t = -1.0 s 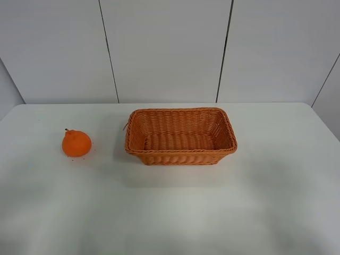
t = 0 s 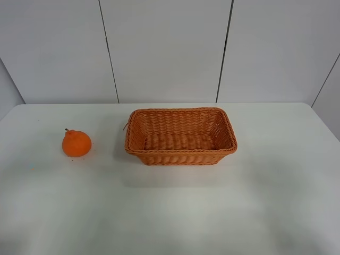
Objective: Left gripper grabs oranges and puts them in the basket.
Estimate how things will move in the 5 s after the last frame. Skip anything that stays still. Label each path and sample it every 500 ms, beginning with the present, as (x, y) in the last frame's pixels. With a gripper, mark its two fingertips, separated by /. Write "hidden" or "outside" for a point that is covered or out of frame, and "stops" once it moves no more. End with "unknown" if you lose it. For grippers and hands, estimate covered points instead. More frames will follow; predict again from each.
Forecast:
orange fruit: (76, 143) (76, 143) (76, 143) (76, 143) (77, 144) (79, 145) (76, 143) (71, 122) (87, 96) (133, 102) (167, 121)
black gripper: outside outside (29, 98)/(62, 97) (50, 122)/(78, 120) (60, 137)/(85, 136) (63, 143)/(86, 144) (63, 136)/(78, 142) (59, 114)/(73, 120) (75, 88)/(90, 94) (122, 93)/(136, 101) (158, 113)/(169, 120)

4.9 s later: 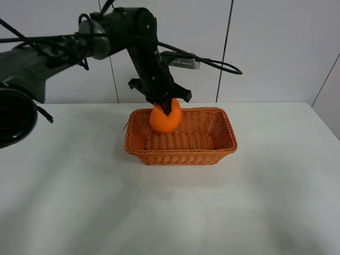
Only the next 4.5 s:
orange fruit: (165, 116) (171, 136) (170, 140) (169, 138) stops
black gripper: (156, 108)/(167, 116) (164, 128)/(173, 135) (159, 133)/(183, 141) (134, 108)/(159, 115) (110, 83)/(136, 88) (84, 80)/(111, 82) (57, 83)/(85, 83) outside outside outside

